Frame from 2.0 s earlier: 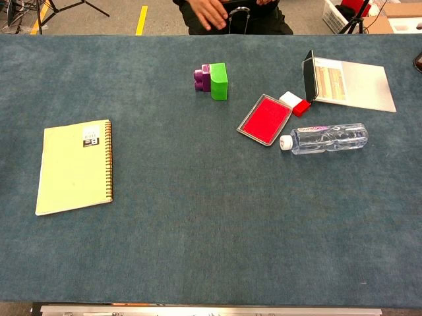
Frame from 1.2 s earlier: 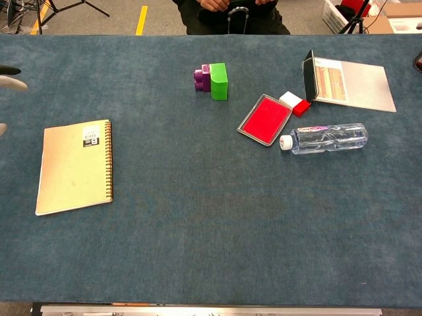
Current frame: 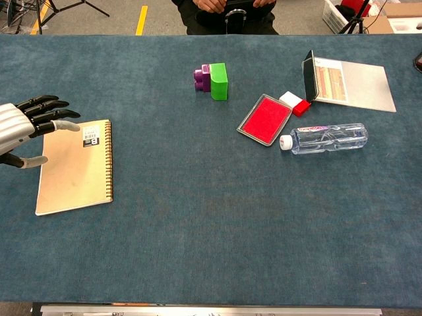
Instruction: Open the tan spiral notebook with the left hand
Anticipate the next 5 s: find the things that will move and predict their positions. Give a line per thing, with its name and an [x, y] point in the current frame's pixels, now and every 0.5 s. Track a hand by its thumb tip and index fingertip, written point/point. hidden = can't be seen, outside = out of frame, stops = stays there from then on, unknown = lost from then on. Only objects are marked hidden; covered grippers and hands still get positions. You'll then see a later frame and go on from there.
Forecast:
tan spiral notebook: [76, 167] [76, 167] [76, 167] [82, 167] [96, 166] [108, 164] [124, 161] [141, 157] [155, 155] [162, 149] [162, 148]
white and black robot hand: [47, 159]/[80, 129] [37, 167]/[69, 136] [38, 172]/[69, 142] [47, 174]/[78, 145] [61, 176]/[91, 146] [74, 176]/[100, 145] [90, 171]/[115, 137] [109, 164]/[131, 129] [130, 160]/[152, 131] [141, 148]/[160, 135] [152, 143]/[170, 134]
human hand on the left: [226, 3]/[223, 11] [241, 3]/[237, 11] [233, 3]/[230, 11] [240, 3]/[237, 9] [245, 2]/[242, 8] [251, 2]/[248, 8] [251, 3]/[247, 9] stops
human hand on the right: [254, 3]/[255, 7] [268, 1]/[270, 3] [260, 1]/[262, 5] [266, 0]/[269, 3] outside outside outside outside outside outside outside

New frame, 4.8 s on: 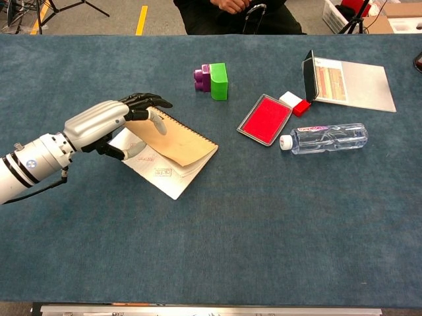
tan spiral notebook: [162, 149] [162, 147] [165, 146] [168, 144] [163, 144] [131, 139] [98, 136] [94, 142] [103, 160] [112, 176] [123, 183]
white and black robot hand: [146, 143]/[165, 134] [160, 143]/[178, 135] [170, 140]/[182, 137] [179, 138]/[187, 140] [156, 138]/[166, 138] [101, 142]/[113, 137] [57, 142]/[69, 133] [65, 150]/[77, 146] [100, 182]/[119, 175] [129, 216]/[160, 190] [142, 230]/[182, 185]

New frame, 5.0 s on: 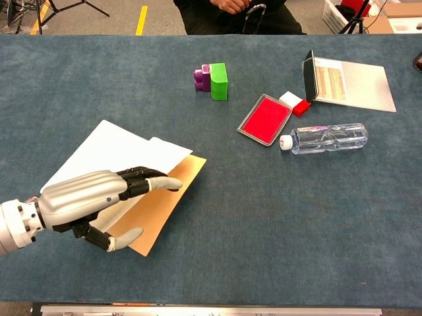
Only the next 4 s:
white and black robot hand: [142, 230]/[182, 185] [109, 164]/[140, 115] [67, 143]/[91, 93] [115, 196]/[148, 146] [144, 213]/[174, 163] [134, 196]/[159, 144] [41, 131]/[41, 65] outside outside
human hand on the left: [249, 3]/[245, 9] [249, 3]/[245, 9] [249, 3]/[245, 9] [249, 3]/[245, 9] [249, 3]/[245, 9] [249, 3]/[245, 9] [249, 3]/[245, 9] [183, 35]/[173, 37] outside

